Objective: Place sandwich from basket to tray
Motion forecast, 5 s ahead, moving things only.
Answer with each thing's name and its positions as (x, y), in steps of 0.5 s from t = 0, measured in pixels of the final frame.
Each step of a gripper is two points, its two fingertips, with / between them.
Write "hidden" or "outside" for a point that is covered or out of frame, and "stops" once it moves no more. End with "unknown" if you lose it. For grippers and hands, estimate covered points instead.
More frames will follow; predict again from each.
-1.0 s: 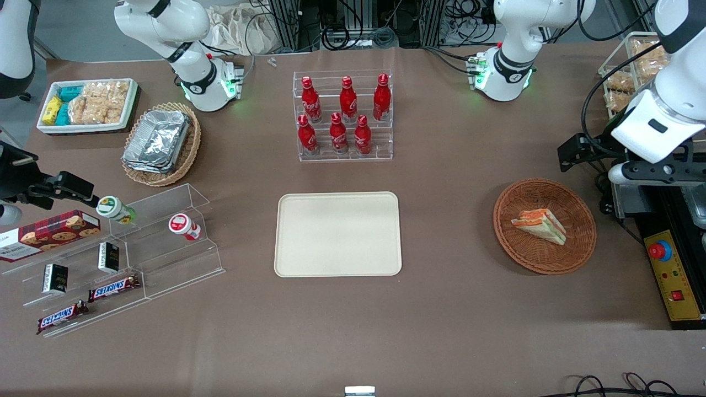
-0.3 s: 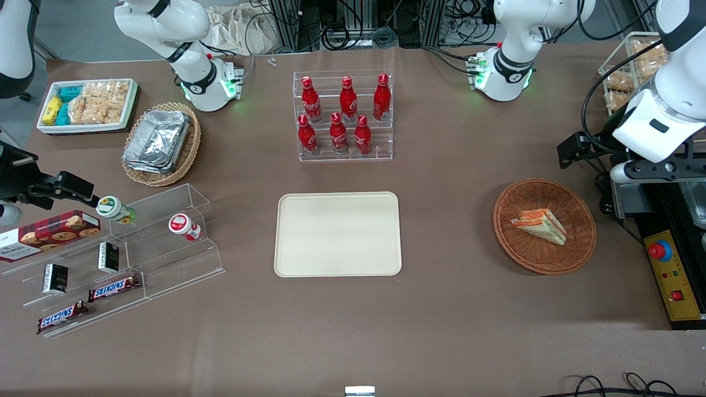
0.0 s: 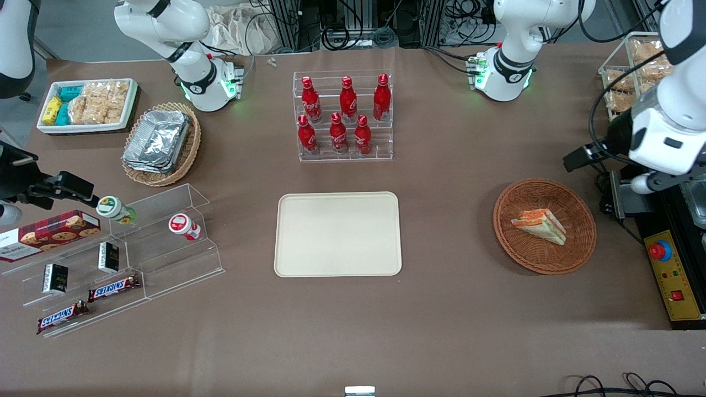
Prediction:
triangular sandwich: (541, 225) (541, 225) (541, 225) (541, 225) (541, 224) (541, 223) (541, 217) (517, 195) (440, 189) (392, 212) (383, 220)
gripper: (568, 171)/(608, 155) (574, 193)/(603, 169) (557, 219)/(578, 192) (550, 224)/(565, 198) (541, 231)/(553, 205) (539, 227)/(545, 213) (542, 221)/(547, 213) (517, 190)/(523, 186) (433, 169)/(441, 168) (384, 195)/(391, 195) (378, 207)/(384, 207)

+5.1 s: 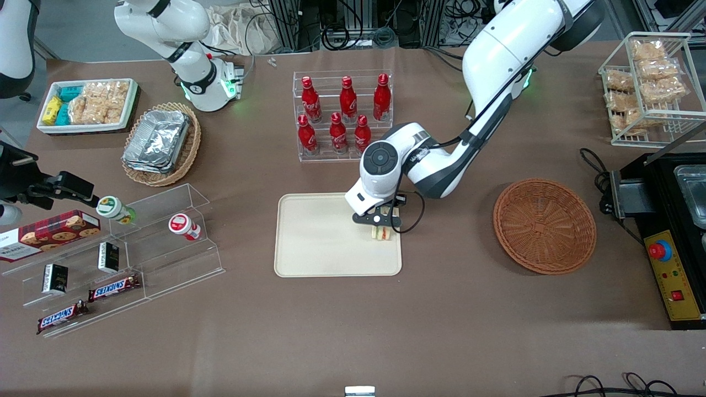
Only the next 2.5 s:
gripper: (378, 207)/(384, 208) (378, 212)/(391, 213) (369, 217)/(400, 219) (405, 213)/(442, 210) (453, 190)/(494, 189) (545, 162)/(588, 162)

